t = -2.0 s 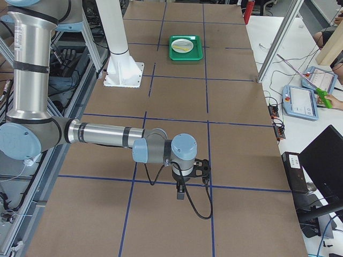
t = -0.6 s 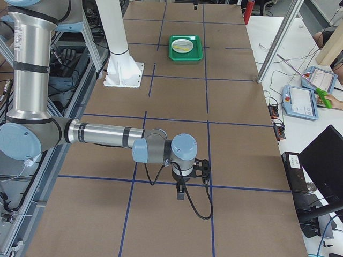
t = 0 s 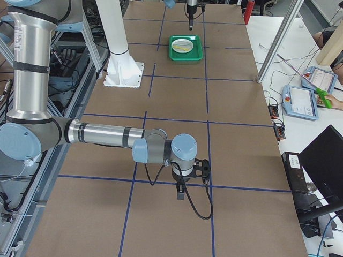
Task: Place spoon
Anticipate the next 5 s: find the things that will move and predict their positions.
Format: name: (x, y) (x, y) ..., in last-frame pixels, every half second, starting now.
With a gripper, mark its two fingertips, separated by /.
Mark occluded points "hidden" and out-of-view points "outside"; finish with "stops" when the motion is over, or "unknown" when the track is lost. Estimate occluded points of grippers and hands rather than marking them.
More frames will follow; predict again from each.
yellow spoon: (181, 48) (181, 48) (181, 48) (181, 48) (181, 48) (182, 48) (182, 48) (182, 48) (182, 47) (184, 42) (185, 34)
right gripper: (191, 31)/(191, 28) (187, 38)/(187, 36) (184, 46)/(184, 44) (182, 50)/(183, 47) (182, 51)/(183, 48) (182, 50)/(182, 48) (181, 50)/(182, 48) (181, 50)/(181, 48) (182, 49)/(182, 47) (183, 43)/(183, 42) (184, 35)/(184, 34)

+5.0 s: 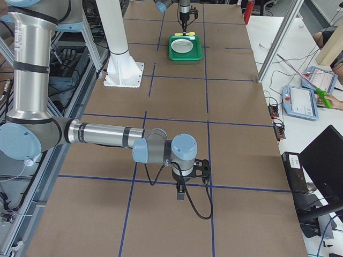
yellow spoon: (185, 34) (187, 36) (186, 44) (184, 52) (184, 54) stops
right gripper: (184, 35)/(184, 34) (187, 38)/(187, 36) (185, 46)/(185, 44) (183, 53)/(183, 52) (183, 55)/(183, 53) (184, 55)/(184, 53) (185, 55)/(185, 52) (193, 37)/(193, 35) (201, 19)/(201, 17) outside outside

